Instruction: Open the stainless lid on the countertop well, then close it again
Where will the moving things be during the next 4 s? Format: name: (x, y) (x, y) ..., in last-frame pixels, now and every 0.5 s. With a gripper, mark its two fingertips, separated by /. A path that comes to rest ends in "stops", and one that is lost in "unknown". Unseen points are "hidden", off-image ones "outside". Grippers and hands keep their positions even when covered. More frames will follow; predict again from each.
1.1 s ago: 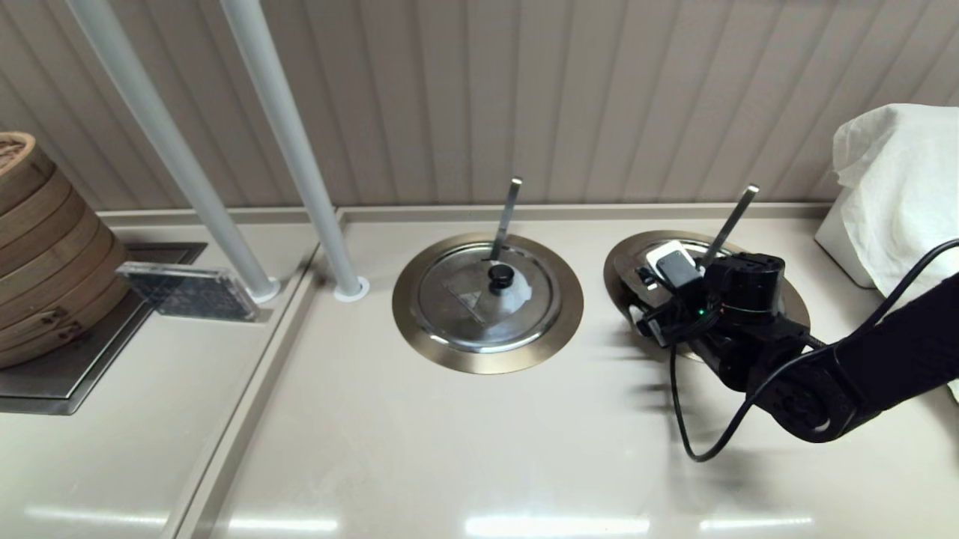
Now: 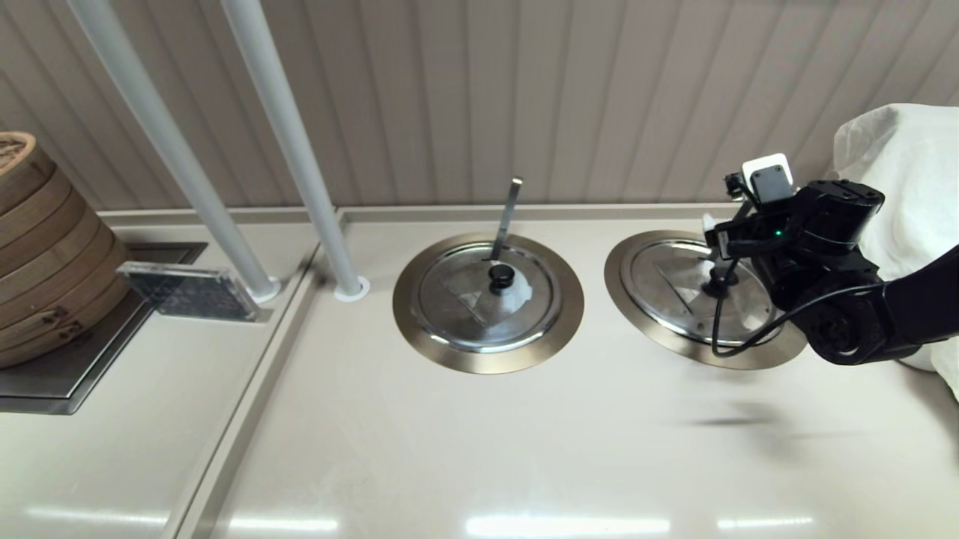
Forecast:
robot's right gripper: (708, 216)/(788, 196) (676, 216)/(756, 204) (712, 199)/(762, 191) outside outside outside outside outside outside

